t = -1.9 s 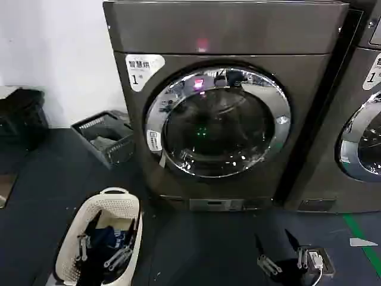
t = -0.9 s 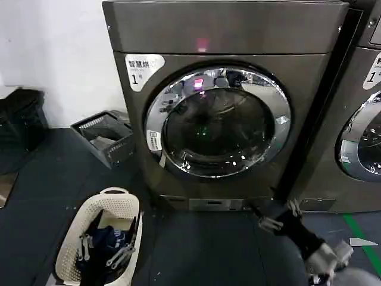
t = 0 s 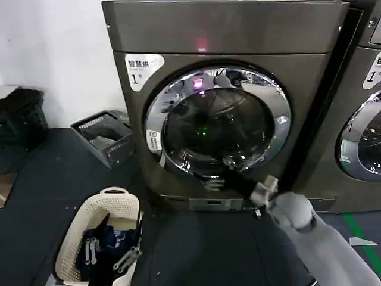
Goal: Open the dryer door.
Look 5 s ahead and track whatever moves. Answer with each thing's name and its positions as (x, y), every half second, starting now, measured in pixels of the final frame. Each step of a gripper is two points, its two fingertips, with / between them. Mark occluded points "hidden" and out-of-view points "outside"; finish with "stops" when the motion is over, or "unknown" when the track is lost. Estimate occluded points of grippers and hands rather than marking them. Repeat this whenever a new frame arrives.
round chrome-rimmed dryer door: (218, 122) (218, 122) (218, 122) (218, 122) (218, 134) (218, 145) (226, 156) (236, 167) (236, 167) (248, 174) (276, 185)
robot's left gripper: (105, 221)/(136, 226) (106, 223)/(136, 228) (107, 225)/(138, 230) (109, 226)/(139, 232) (88, 213)/(117, 214) (68, 188)/(95, 189) (91, 171)/(111, 176) (132, 168)/(146, 178) (169, 173)/(180, 188) (200, 182)/(210, 200) (226, 197)/(236, 220)
robot's right gripper: (194, 159)/(207, 143) (167, 156)/(180, 139) (157, 152)/(169, 136) (148, 154)/(159, 137) (155, 174)/(162, 154) (173, 216)/(171, 188) (207, 258)/(197, 221) (242, 259)/(230, 221) (281, 224)/(280, 195) (343, 184)/(360, 166) outside

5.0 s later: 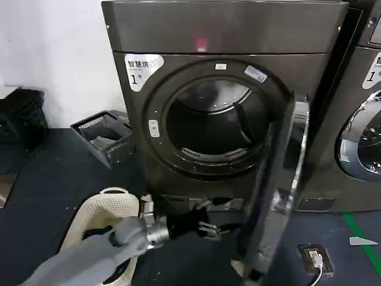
round chrome-rimmed dryer door: (276, 185) (312, 190) (330, 189) (347, 182) (353, 174) (354, 172) stops
robot's left gripper: (226, 197)/(236, 220) (260, 199)/(273, 223) (292, 197)/(308, 222) (329, 192)/(350, 219) (341, 175)/(365, 200) (335, 162)/(359, 186) (292, 159)/(312, 184) (214, 160)/(229, 183) (150, 181)/(159, 203) (95, 207)/(96, 232) (79, 208)/(76, 233)

